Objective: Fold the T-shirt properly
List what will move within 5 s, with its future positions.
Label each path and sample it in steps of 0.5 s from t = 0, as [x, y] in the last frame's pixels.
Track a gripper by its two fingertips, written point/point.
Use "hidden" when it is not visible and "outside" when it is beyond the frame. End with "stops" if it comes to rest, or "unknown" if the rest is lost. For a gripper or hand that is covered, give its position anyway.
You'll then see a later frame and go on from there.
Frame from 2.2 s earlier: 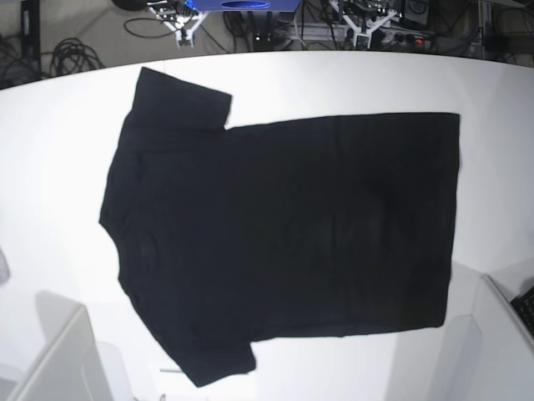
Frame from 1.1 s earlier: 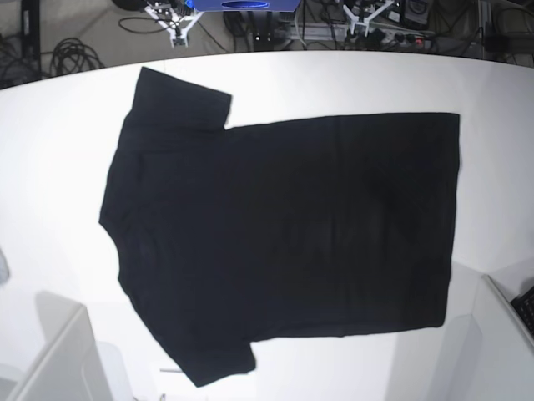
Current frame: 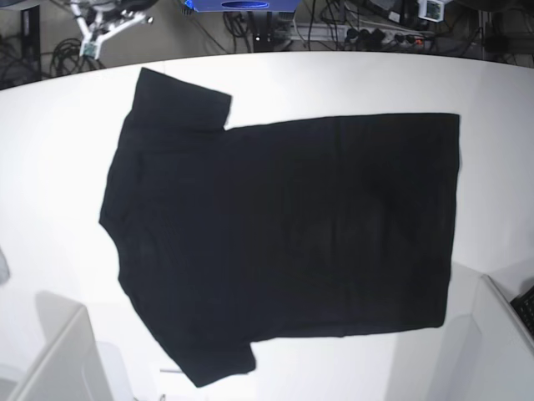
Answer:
black T-shirt: [275, 226] [275, 226] [275, 226] [275, 226] [275, 226] [275, 226] [276, 223] [277, 217] [278, 206] [280, 192] [283, 201]
robot's left gripper: [410, 26]/[410, 26] [431, 73]/[431, 73] [451, 93]/[451, 93] [472, 100]/[437, 104] [474, 103]/[451, 113] [466, 119]/[446, 133] [448, 135]/[434, 144] [441, 125]/[441, 126] [450, 94]/[449, 94] [451, 112]/[450, 113] [453, 134]/[453, 134]
robot's right gripper: [105, 36]/[105, 36] [85, 121]/[85, 121] [125, 141]/[110, 128] [133, 128]/[117, 115] [157, 121]/[141, 110] [148, 114]/[148, 114] [148, 114]/[147, 114] [134, 110]/[134, 109] [137, 82]/[137, 81] [130, 110]/[129, 110] [133, 149]/[132, 149]

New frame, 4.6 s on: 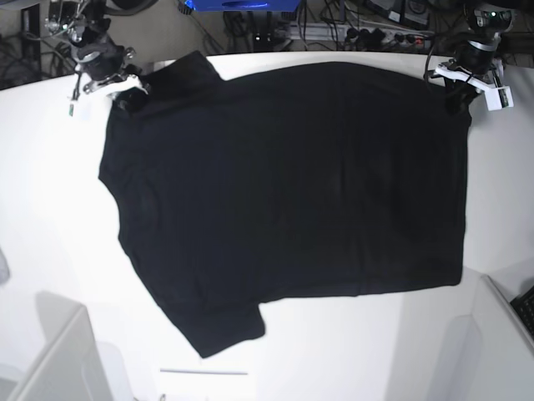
black T-shirt: [280, 189] [284, 204] [288, 219] stops
robot's left gripper: [451, 116]/[450, 116] [456, 139]/[456, 139] [463, 152]/[463, 152] [461, 159]/[460, 160] [465, 166]/[464, 166] [463, 173]/[463, 173] [475, 190]/[454, 205] [502, 147]/[487, 166] [485, 119]/[471, 137] [472, 146]/[459, 163] [464, 151]/[462, 154]
robot's right gripper: [131, 117]/[130, 116] [135, 161]/[134, 160] [140, 191]/[139, 190] [143, 207]/[143, 206] [150, 214]/[149, 214] [150, 215]/[146, 212] [132, 219]/[123, 209] [108, 177]/[98, 157] [113, 163]/[104, 140] [118, 176]/[109, 153] [117, 172]/[112, 160]

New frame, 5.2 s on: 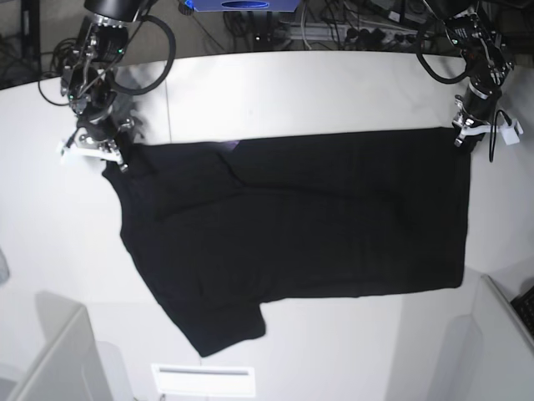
black T-shirt: [290, 222] [290, 206] [290, 178] [289, 162] [290, 157] stops
robot's left gripper: [462, 150]/[462, 151] [469, 132]/[468, 133] [470, 108]/[469, 109] [471, 99]/[470, 99] [473, 94]/[471, 95] [517, 101]/[496, 120] outside/[531, 196] [527, 231]/[494, 244] [511, 241]/[480, 254] [500, 241]/[460, 250] [494, 239]/[454, 245]
robot's right gripper: [117, 164]/[116, 162] [117, 146]/[116, 145] [114, 106]/[114, 105] [114, 88]/[113, 87] [114, 92]/[110, 83] [87, 115]/[79, 97] [78, 192]/[68, 175] [115, 245]/[101, 230] [149, 279]/[131, 268] [172, 279]/[149, 270] [193, 277]/[169, 271]

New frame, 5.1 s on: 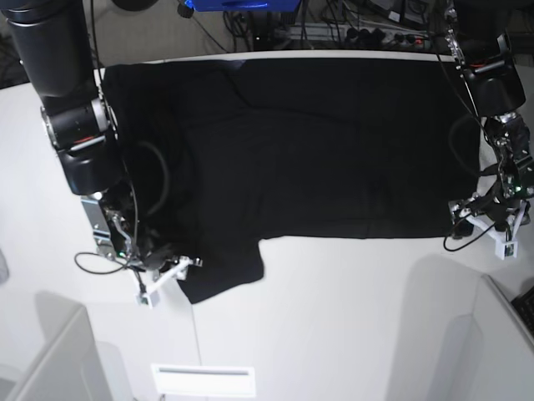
black T-shirt: [290, 157] [290, 157] [290, 157] [290, 157] [290, 157] [290, 157] [290, 156] [290, 154] [290, 151] [291, 145] [291, 139]
robot's left gripper: [492, 230]/[453, 237] [489, 220]/[451, 228] [482, 234]/[447, 247] [466, 238]/[443, 245] [446, 240]/[445, 240] [446, 245]/[445, 245] [439, 233]/[438, 234] [436, 226]/[435, 226] [450, 220]/[449, 220] [455, 215]/[454, 215] [475, 196]/[473, 196]
robot's right gripper: [189, 275]/[171, 271] [180, 271]/[179, 270] [180, 270]/[179, 270] [180, 270]/[179, 270] [178, 270]/[177, 270] [175, 276]/[174, 276] [172, 271]/[171, 271] [160, 258]/[159, 257] [152, 250]/[151, 250] [140, 242]/[139, 242] [131, 232]/[130, 232]

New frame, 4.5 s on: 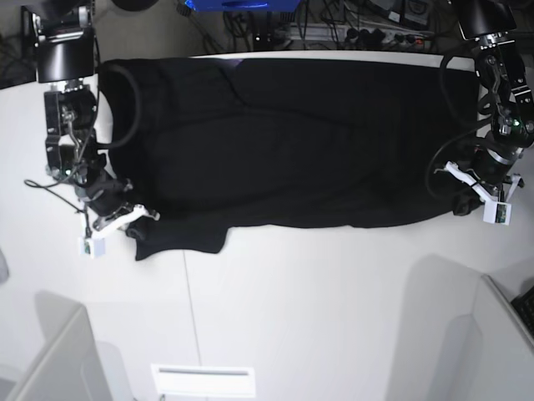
black T-shirt: [291, 145] [291, 139] [292, 132] [292, 125] [293, 119] [295, 114] [298, 111] [300, 109] [301, 109] [302, 109] [298, 117]
robot's left gripper: [455, 215]/[454, 215] [475, 196]/[473, 196] [473, 183]/[471, 183] [480, 176]/[479, 176] [480, 167]/[479, 167] [487, 157]/[486, 157] [494, 145]/[493, 145] [492, 134]/[490, 134] [513, 129]/[489, 121] [484, 122]/[477, 120] [455, 124]/[455, 124]
robot's right gripper: [140, 242]/[139, 242] [131, 232]/[130, 232] [137, 216]/[136, 215] [130, 208]/[129, 208] [133, 182]/[132, 181] [135, 163]/[134, 162] [138, 139]/[137, 138] [145, 126]/[144, 125] [148, 127]/[138, 119] [150, 149]/[149, 149] [148, 140]/[148, 140]

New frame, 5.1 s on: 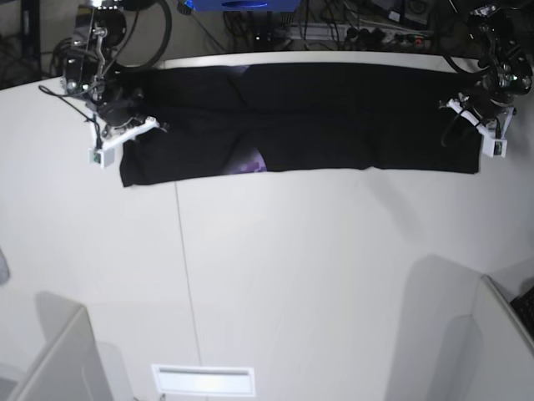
black T-shirt: [297, 120] [287, 150] [279, 175] [279, 175] [279, 175] [279, 175] [279, 175] [287, 176] [292, 177] [280, 177] [265, 177]
robot's left gripper: [452, 131]/[452, 131] [436, 180]/[436, 180] [443, 205]/[442, 205] [484, 174]/[484, 174] [489, 164]/[455, 169] [458, 179]/[424, 183] [450, 180]/[433, 183] [456, 182]/[454, 183] [464, 187]/[461, 187] [420, 191]/[417, 190] [363, 187]/[360, 186]
robot's right gripper: [144, 143]/[144, 143] [126, 188]/[126, 188] [120, 225]/[120, 225] [127, 222]/[127, 222] [151, 203]/[151, 203] [168, 197]/[168, 197] [162, 193]/[162, 193] [160, 177]/[160, 177] [161, 176]/[161, 176] [161, 177]/[161, 177] [141, 176]/[141, 176]

